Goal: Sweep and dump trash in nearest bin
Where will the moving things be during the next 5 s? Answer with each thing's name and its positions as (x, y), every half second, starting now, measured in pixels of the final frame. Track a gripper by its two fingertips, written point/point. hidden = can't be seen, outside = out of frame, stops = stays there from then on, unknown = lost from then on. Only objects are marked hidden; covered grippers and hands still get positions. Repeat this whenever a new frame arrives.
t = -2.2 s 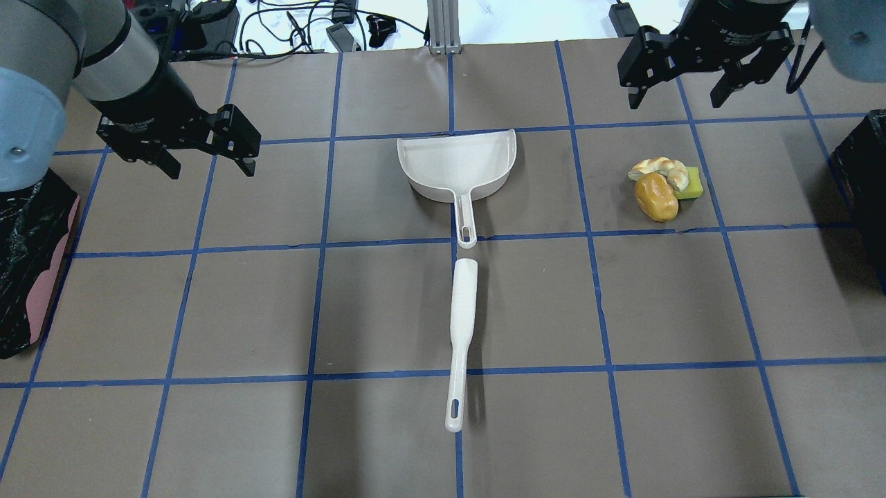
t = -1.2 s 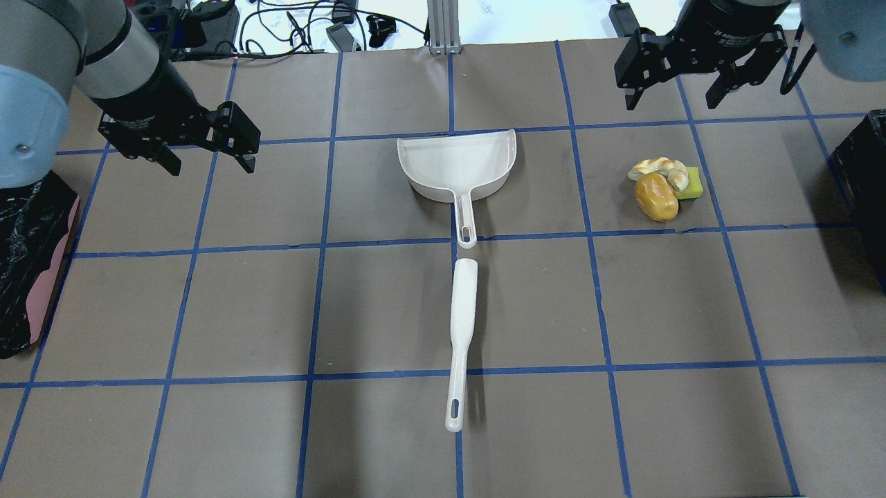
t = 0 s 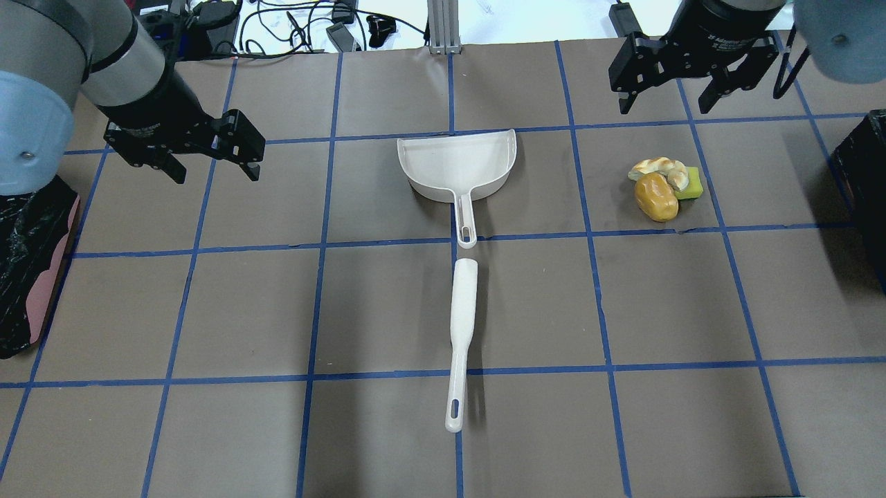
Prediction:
white dustpan: (460, 174) (460, 174) (460, 174) (460, 174) (460, 174) (460, 174) (460, 174) (460, 174) (457, 174) (453, 173) (470, 153)
white hand brush: (461, 339) (461, 339) (461, 339) (461, 339) (461, 339) (461, 339) (461, 339) (461, 339) (456, 341) (447, 346) (434, 336)
robot's left gripper: (186, 179)/(255, 176) (247, 237)/(311, 234) (307, 295)/(372, 296) (371, 351)/(433, 357) (396, 394)/(454, 400) (409, 402)/(467, 408) (423, 411)/(475, 417) (430, 413)/(476, 418) (446, 416)/(463, 417) (439, 418)/(456, 418) (429, 423)/(448, 422)
robot's right gripper: (622, 110)/(696, 109) (561, 120)/(627, 117) (480, 144)/(537, 142) (447, 188)/(499, 181) (437, 214)/(485, 205) (449, 230)/(495, 219) (449, 228)/(493, 217) (452, 235)/(491, 225) (452, 236)/(483, 229) (457, 232)/(475, 229) (461, 221)/(480, 218)

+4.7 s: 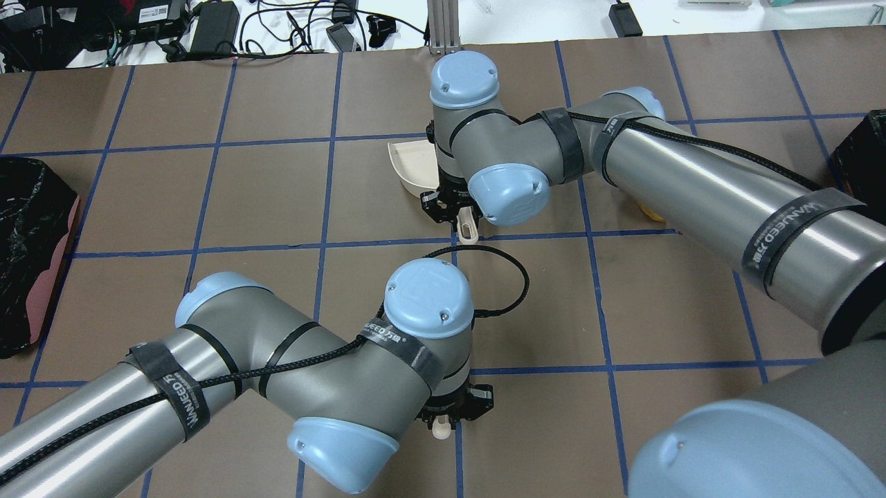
white dustpan: (451, 173) (481, 142) (512, 110) (595, 99) (685, 112) (746, 134) (789, 156) (798, 170) (788, 180) (777, 187) (765, 192)
white hand brush: (443, 347) (429, 330) (414, 312) (404, 239) (426, 182) (474, 160) (530, 151) (574, 155) (610, 165) (631, 172) (645, 178)
robot's left gripper: (433, 423)/(451, 423) (428, 423)/(446, 422) (410, 397)/(429, 394) (396, 303)/(415, 298) (423, 244)/(441, 241) (468, 223)/(485, 220) (525, 213)/(541, 209) (572, 217)/(588, 214) (601, 224)/(617, 220) (621, 237)/(637, 232) (630, 241)/(646, 236)
robot's right gripper: (457, 230)/(475, 228) (471, 206)/(490, 203) (542, 165)/(562, 158) (657, 145)/(675, 133) (774, 150)/(785, 134) (876, 154)/(882, 136) outside outside outside (875, 190)/(871, 174) (867, 192)/(863, 176)

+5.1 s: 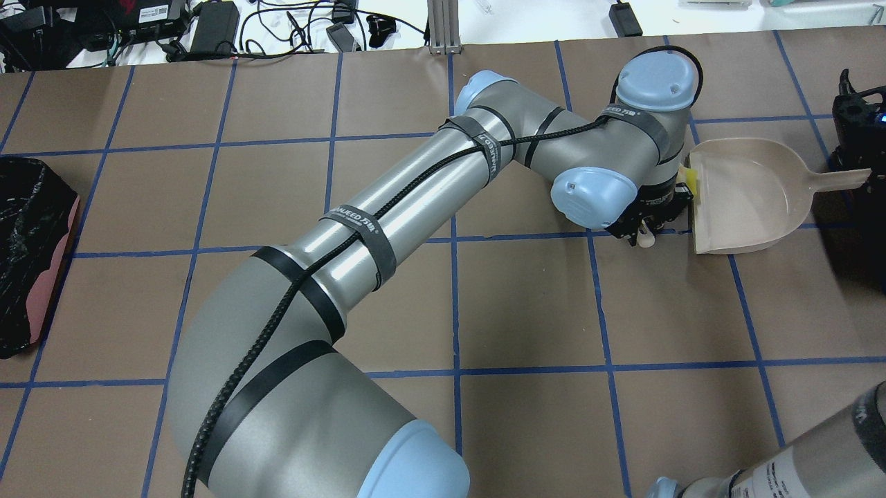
white hand brush: (648, 180) (656, 181) (684, 182) (718, 185) (748, 190) (761, 190) (714, 167) (660, 148) (641, 153) (651, 164) (686, 182)
yellow-green sponge piece: (685, 181) (685, 181) hidden hidden hidden hidden hidden (712, 169) (709, 170) (710, 169) (728, 171)
robot's left gripper: (631, 242)/(646, 237) (639, 242)/(655, 237) (672, 244)/(688, 238) (710, 249)/(727, 243) (746, 258)/(764, 252) (767, 255)/(786, 248) (710, 228)/(727, 222) (648, 201)/(665, 197) (633, 209)/(648, 207) (635, 218)/(651, 216) (679, 241)/(695, 239)
robot's right gripper: (867, 192)/(862, 176) (865, 192)/(861, 176) (863, 192)/(859, 176) (858, 192)/(855, 176) (857, 194)/(854, 178) (857, 195)/(853, 179) (855, 195)/(851, 179) (847, 199)/(843, 184) stops

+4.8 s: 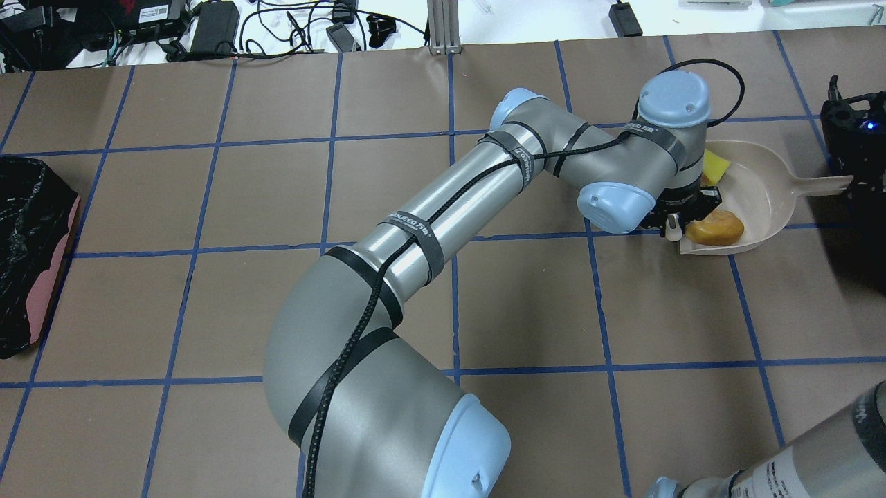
white dustpan: (748, 196) (747, 196) (746, 194) (740, 182) (744, 161) (777, 123) (816, 96) hidden hidden hidden hidden
white hand brush: (669, 174) (715, 193) (733, 192) (665, 154) (566, 128) (494, 150) (455, 219) (443, 259) (445, 281) (446, 303) (447, 314)
golden-brown bread roll: (713, 228) hidden hidden (706, 210) (714, 193) (755, 158) (803, 134) hidden hidden hidden hidden
pale croissant: hidden hidden hidden (717, 169) (722, 151) (752, 114) (790, 87) hidden hidden hidden hidden
yellow-green sponge piece: (712, 167) (750, 177) hidden (739, 163) (746, 149) (778, 115) (819, 89) hidden hidden hidden hidden
robot's left gripper: (661, 233)/(677, 230) (713, 257)/(731, 254) (730, 255)/(748, 252) (677, 223)/(695, 219) (559, 180)/(575, 175) (496, 221)/(514, 218) (450, 296)/(469, 296) (423, 346)/(441, 347) (422, 363)/(440, 365) (425, 375)/(443, 377) (423, 383)/(441, 385)
robot's right gripper: (847, 199)/(843, 183) (846, 199)/(843, 183) (846, 198)/(842, 182) (833, 191)/(831, 175) (835, 191)/(834, 175) (870, 157)/(870, 141) outside outside outside outside outside

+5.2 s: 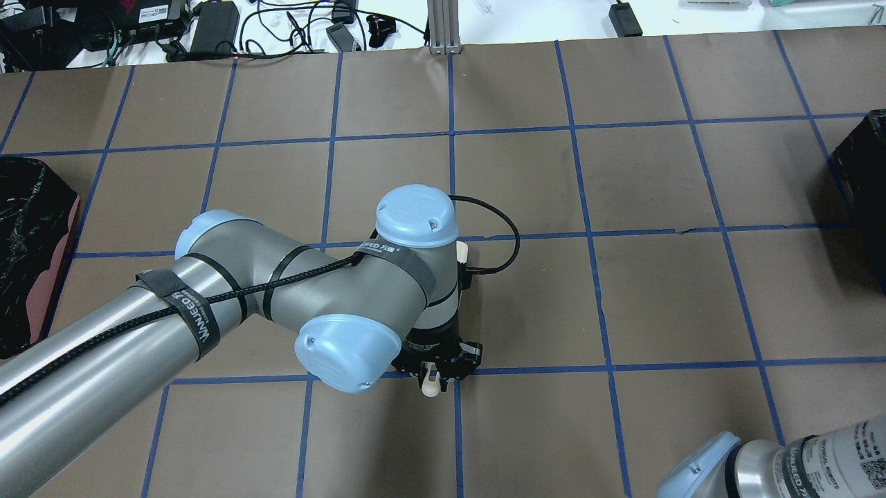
white dustpan: hidden hidden hidden hidden hidden hidden hidden (885, 72) (817, 47) (681, 49) (574, 83)
white hand brush: (447, 315) (450, 318) (452, 323) (460, 332) stops
robot's left gripper: (424, 384)/(442, 387) (431, 388)/(449, 389) (429, 389)/(453, 390) (422, 378)/(460, 380) (410, 298)/(472, 301) (315, 199)/(378, 187) (277, 178)/(341, 169) (216, 163)/(284, 161) (178, 166)/(248, 163) (179, 178)/(250, 174) (178, 183)/(248, 179)
robot's right gripper: outside outside outside outside outside outside outside outside outside (750, 91)/(764, 78) (605, 135)/(624, 129)

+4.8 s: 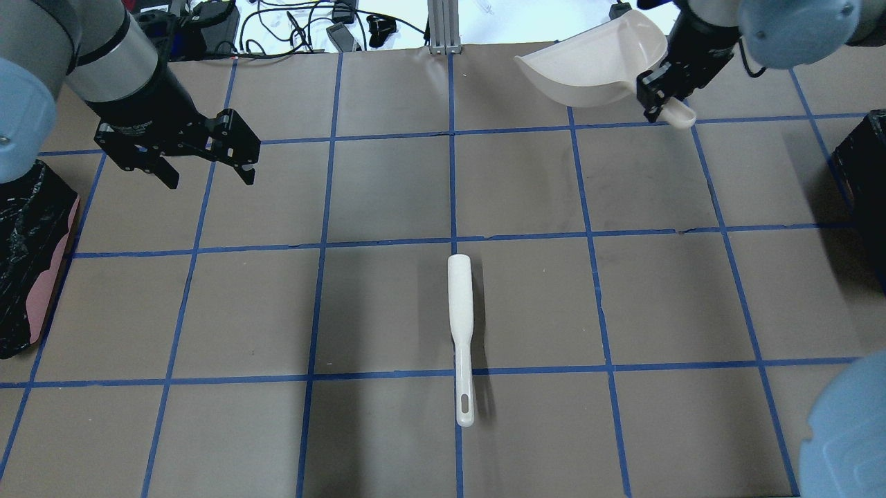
white dustpan: (606, 69) (512, 109) (488, 131) (471, 151) (455, 170) stops
robot's right gripper: (649, 119)/(667, 111) (530, 164)/(549, 160) (470, 201)/(489, 198) (464, 230)/(482, 226) (460, 225)/(479, 222) (461, 227)/(479, 224) (460, 227)/(478, 224) (458, 226)/(479, 223) (449, 220)/(488, 215) (461, 189)/(510, 182) (531, 152)/(589, 144)

